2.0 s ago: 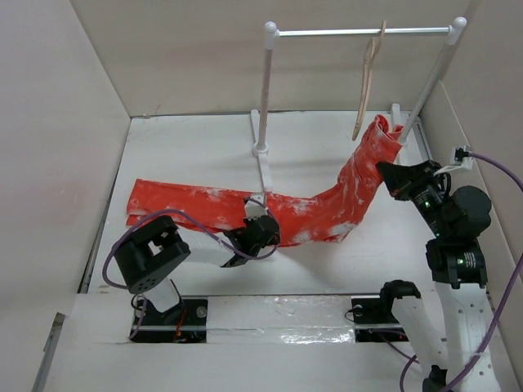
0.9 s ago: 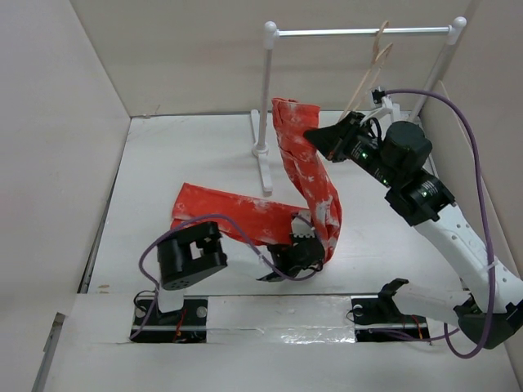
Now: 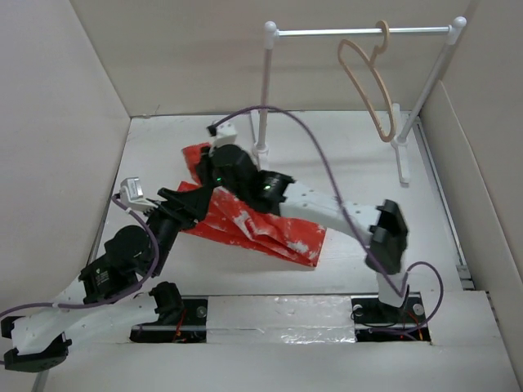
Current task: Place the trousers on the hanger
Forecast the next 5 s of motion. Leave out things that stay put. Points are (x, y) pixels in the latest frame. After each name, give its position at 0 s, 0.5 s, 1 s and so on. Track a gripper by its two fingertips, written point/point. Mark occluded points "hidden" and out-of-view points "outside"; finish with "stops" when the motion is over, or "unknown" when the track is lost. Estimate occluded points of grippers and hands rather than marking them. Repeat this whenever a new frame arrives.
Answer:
red and white trousers: (249, 219) (241, 225) (241, 224) (241, 223) (245, 216) stops
robot's left gripper: (199, 192)/(213, 185) (179, 197)/(195, 189) (237, 203)/(263, 198) (198, 214)/(214, 199) (182, 215)/(193, 201) (247, 201)/(252, 200) (274, 234)/(281, 234) (288, 229)/(290, 229) (281, 202)/(289, 204) (277, 205)/(285, 207) (269, 201)/(284, 204)
robot's right gripper: (196, 167)/(199, 166) (215, 200)/(224, 198) (299, 226)/(318, 229) (318, 224)/(318, 224) (316, 194)/(327, 199) (300, 227)/(300, 227) (310, 232)/(310, 232) (361, 134)/(362, 135) (368, 105)/(387, 112) (370, 115)/(374, 116) (367, 114)/(367, 114)

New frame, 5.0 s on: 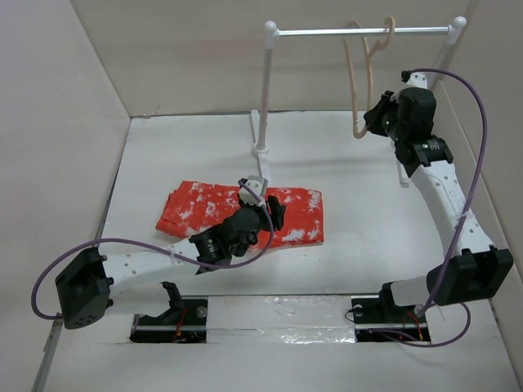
beige hanger: (362, 78) (364, 96) (337, 167) (333, 175) (332, 175) (330, 175) (327, 175) (326, 176) (330, 180) (333, 196) (329, 209)
robot's left gripper: (269, 201)/(284, 204) (266, 199)/(288, 205) (293, 170)/(316, 177) (339, 147)/(363, 152) (332, 153)/(346, 155) (338, 154)/(343, 154) (330, 152)/(346, 155) (329, 145)/(351, 149) (339, 144)/(342, 144) (317, 171)/(320, 171) (303, 189)/(306, 188)
robot's right gripper: (367, 114)/(367, 114) (367, 135)/(367, 135) (346, 198)/(346, 198) (339, 209)/(339, 209) (339, 209)/(339, 209) (338, 210)/(338, 210) (336, 210)/(336, 210) (336, 213)/(336, 213) (338, 214)/(338, 214) (333, 211)/(351, 214) (337, 208)/(340, 209)

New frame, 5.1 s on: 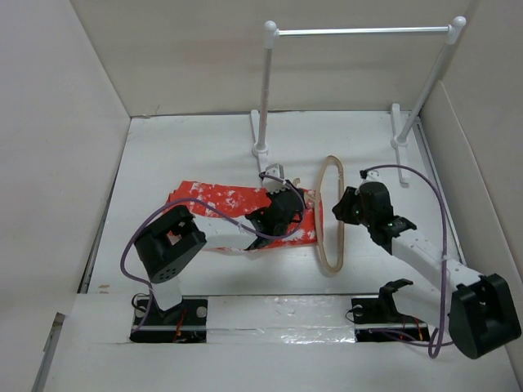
red and white trousers: (242, 216) (242, 216) (266, 213) (284, 214) (292, 215) (285, 217) (283, 213) (282, 206) (286, 206) (304, 193) (346, 164)
beige hanger: (327, 211) (320, 212) (310, 212) (298, 215) (288, 217) (286, 212) (289, 204) (293, 189) (308, 188) (321, 168) (355, 128)
robot's left gripper: (300, 191)/(302, 190) (291, 192)/(294, 192) (282, 192)/(285, 191) (265, 197)/(268, 197) (270, 193)/(273, 193) (280, 183)/(284, 183) (284, 180)/(288, 181) (301, 158)/(304, 158) (315, 131)/(349, 141) (235, 101)/(270, 106) (236, 183)/(264, 187)
robot's right gripper: (332, 209)/(338, 210) (316, 218)/(322, 219) (340, 204)/(340, 204) (374, 202)/(374, 202) (367, 200)/(373, 204) (312, 205)/(312, 205) (277, 226)/(287, 225) (281, 210)/(282, 210) (297, 198)/(298, 199) (312, 187)/(313, 188) (359, 129)/(360, 131)

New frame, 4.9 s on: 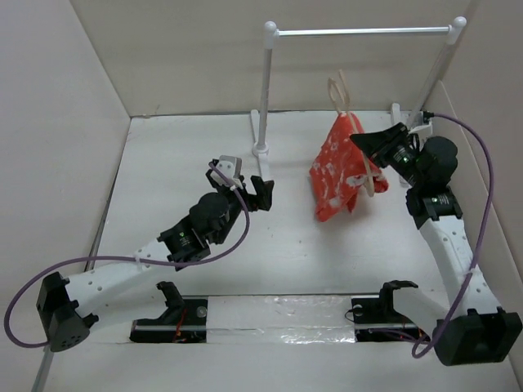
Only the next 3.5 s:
red and white trousers: (344, 167) (356, 148) (372, 134) (375, 121) (387, 117) (389, 121) (387, 120) (381, 114)
beige hanger: (351, 132) (373, 113) (387, 95) (395, 80) (404, 76) (409, 80) stops
robot's left gripper: (243, 175)/(272, 180) (225, 192)/(253, 194) (229, 193)/(256, 196) (231, 195)/(258, 198) (232, 196)/(259, 199) (233, 196)/(260, 200) (233, 198)/(260, 201) (225, 193)/(252, 194)
robot's right gripper: (351, 136)/(352, 137) (378, 112)/(378, 114) (390, 89)/(390, 91) (401, 80)/(401, 83) (411, 73)/(411, 75) (414, 79)/(414, 81) (422, 74)/(421, 93) (393, 112)/(402, 120)

